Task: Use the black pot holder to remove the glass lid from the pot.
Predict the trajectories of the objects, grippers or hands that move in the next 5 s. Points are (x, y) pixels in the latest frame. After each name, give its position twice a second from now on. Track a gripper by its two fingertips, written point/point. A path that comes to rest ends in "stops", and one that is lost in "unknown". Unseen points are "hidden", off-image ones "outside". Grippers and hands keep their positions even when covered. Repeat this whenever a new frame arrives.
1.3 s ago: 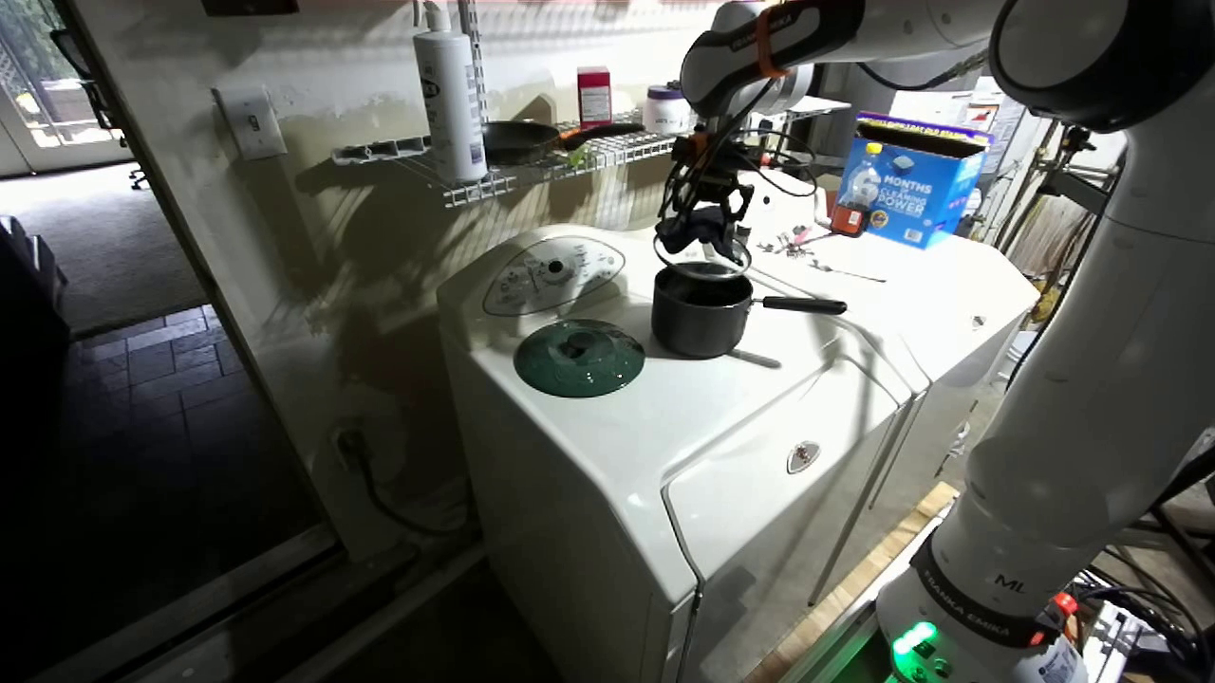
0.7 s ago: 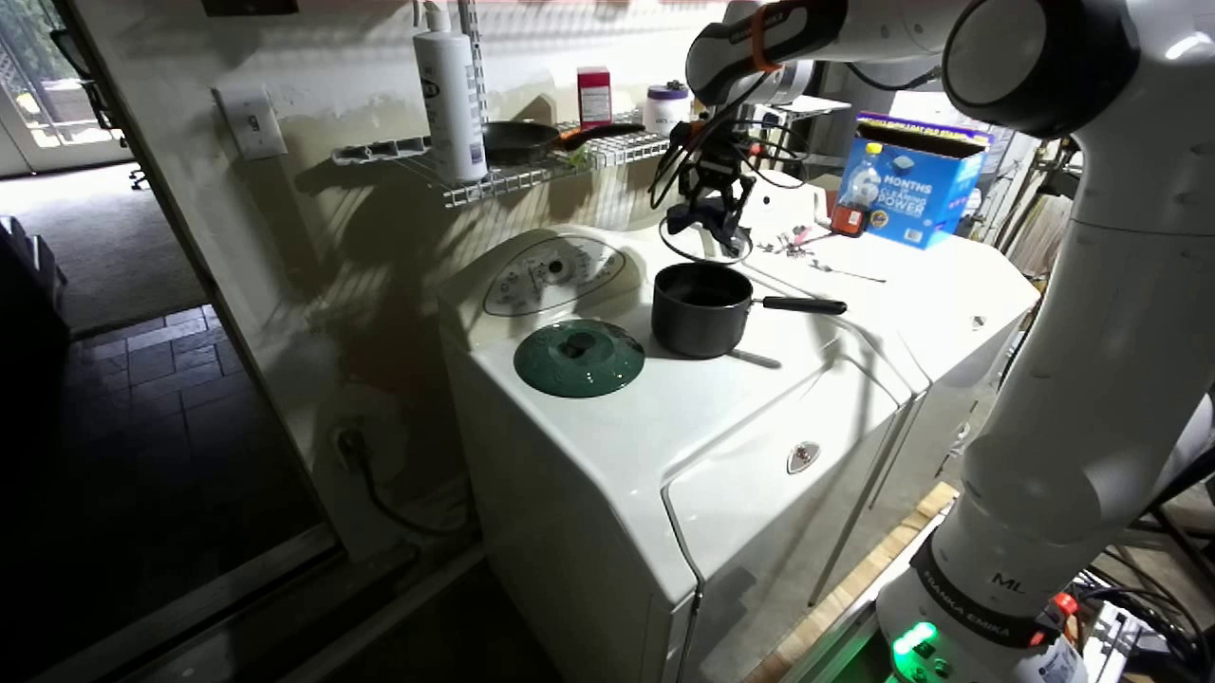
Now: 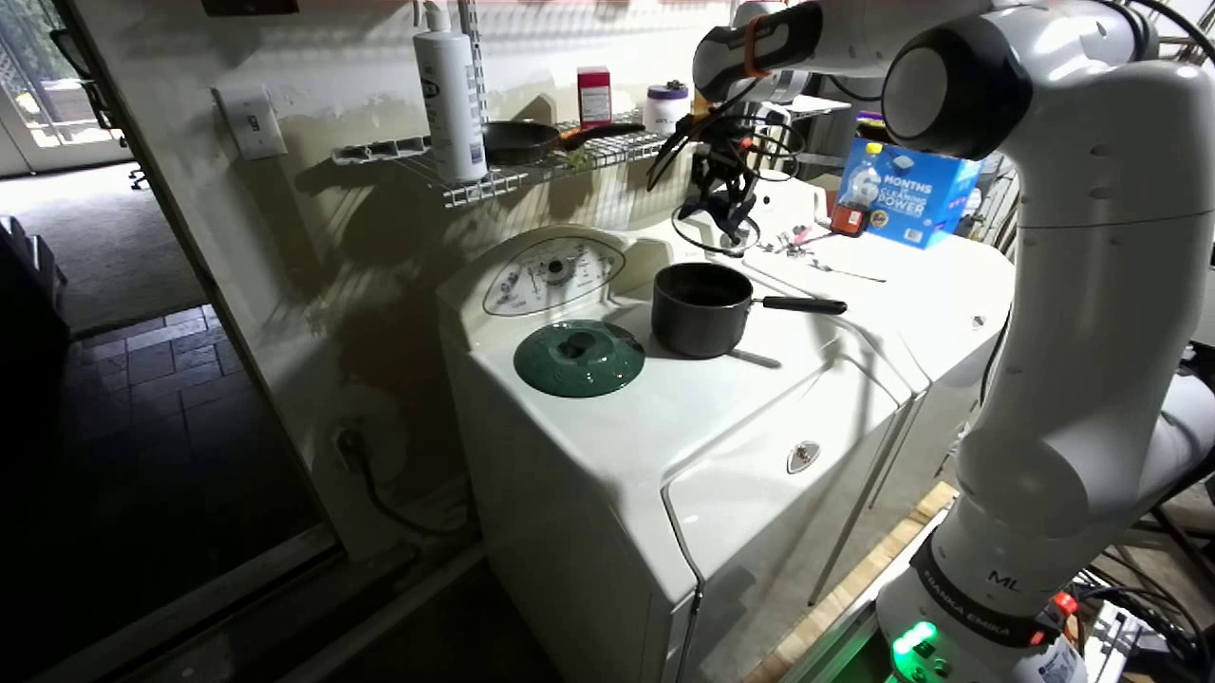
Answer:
glass lid: (716, 228) (725, 237) (729, 260) (728, 273) (727, 285) stops
black pot holder: (718, 212) (727, 223) (731, 243) (731, 251) (731, 258) stops
gripper: (729, 217)/(705, 207) (737, 228)/(715, 220) (738, 250)/(716, 243) (739, 262)/(717, 257) (739, 271)/(716, 266) (740, 277)/(716, 273) (742, 276)/(713, 272) (746, 273)/(710, 268) (744, 260)/(708, 254) (753, 238)/(715, 232) (772, 212)/(730, 209)

